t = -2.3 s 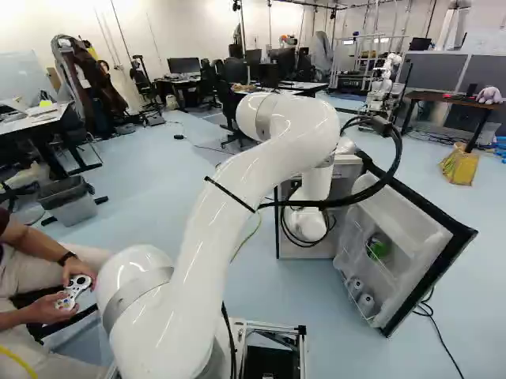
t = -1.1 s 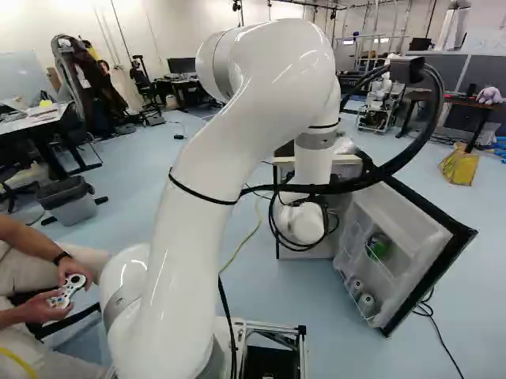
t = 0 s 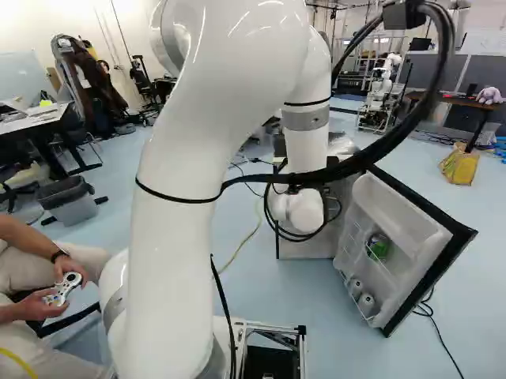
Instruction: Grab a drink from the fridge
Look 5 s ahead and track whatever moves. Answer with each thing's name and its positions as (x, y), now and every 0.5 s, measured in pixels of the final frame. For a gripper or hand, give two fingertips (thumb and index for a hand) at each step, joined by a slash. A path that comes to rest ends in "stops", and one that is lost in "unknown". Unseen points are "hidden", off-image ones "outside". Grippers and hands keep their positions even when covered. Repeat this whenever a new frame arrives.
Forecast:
robot gripper: (296, 200)/(314, 200) (296, 197)/(315, 197) (297, 195)/(316, 195) (299, 189)/(318, 189) (300, 181)/(320, 181) (301, 175)/(320, 175) (302, 171)/(321, 171) (302, 166)/(321, 166) (303, 162)/(322, 162) (303, 158)/(322, 158) (303, 155)/(321, 155)

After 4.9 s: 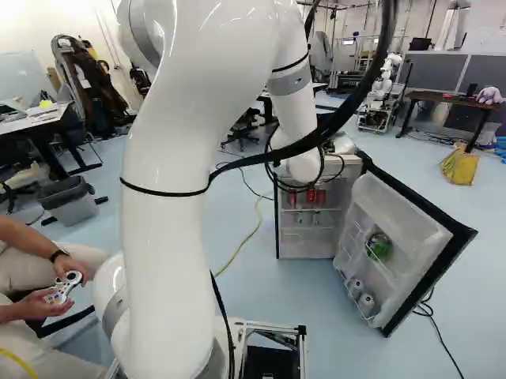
robot gripper: (303, 156)/(321, 156) (304, 152)/(321, 152) (306, 150)/(322, 150) (307, 149)/(322, 149) (307, 148)/(323, 148) (306, 148)/(323, 148) (304, 148)/(325, 148) (302, 148)/(327, 148) (299, 148)/(330, 148) (295, 148)/(332, 148) (292, 150)/(332, 150)

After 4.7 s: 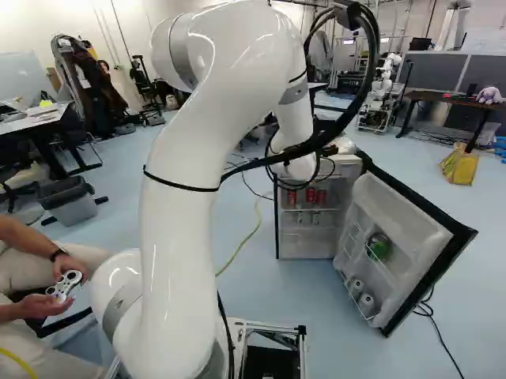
robot gripper: (294, 148)/(333, 148) (291, 151)/(332, 151) (294, 154)/(337, 154) (306, 157)/(349, 158) (321, 159)/(363, 161) (336, 162)/(379, 167) (353, 166)/(396, 176) (368, 170)/(413, 183) (375, 171)/(426, 185) (387, 169)/(439, 184) (398, 170)/(450, 186)
hand on the left: (58, 299)/(74, 299) (55, 293)/(71, 300) stops

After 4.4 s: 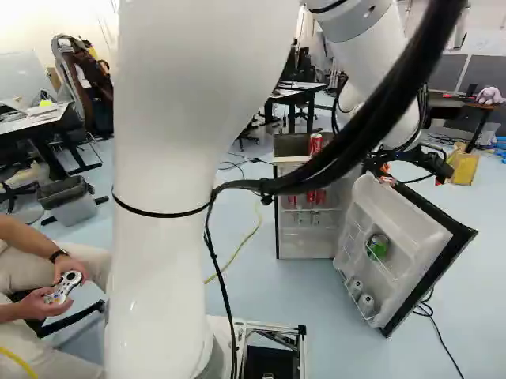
robot gripper: (385, 169)/(437, 184) (396, 170)/(448, 185) (407, 171)/(458, 187) (418, 173)/(468, 189) (426, 177)/(477, 193) (432, 181)/(482, 196) (433, 185)/(482, 199) (432, 190)/(481, 206) (430, 195)/(478, 212) (428, 196)/(477, 214) (426, 198)/(475, 216)

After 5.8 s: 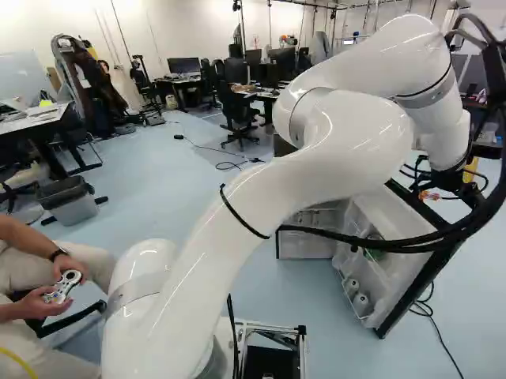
black mini fridge door: (391, 249) (383, 250) (375, 250) (363, 249) (352, 247) (343, 243) (334, 239) (329, 235) (325, 232) (324, 228) (322, 224)
robot gripper: (421, 200)/(471, 220) (414, 204)/(466, 224) (405, 208)/(458, 229) (394, 212)/(447, 233) (382, 214)/(434, 235) (370, 215)/(419, 235) (357, 216)/(403, 235) (342, 216)/(387, 234) (328, 215)/(372, 231) (318, 211)/(359, 223) (308, 206)/(347, 216)

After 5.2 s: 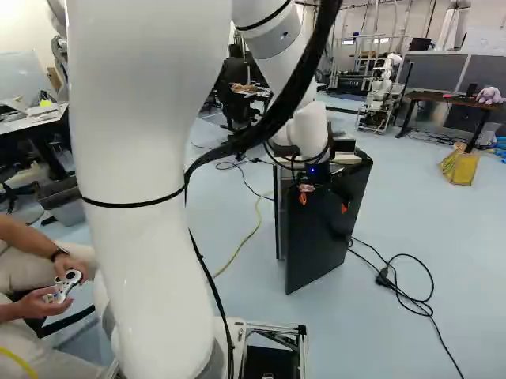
black mini fridge door: (322, 223) (321, 220) (320, 218) (319, 216) (319, 215) (319, 214) stops
robot gripper: (304, 205)/(342, 213) (297, 199)/(334, 206) (291, 193)/(327, 198) (289, 189)/(325, 193) (290, 187)/(324, 189) (292, 184)/(326, 187) (295, 182)/(329, 185) stops

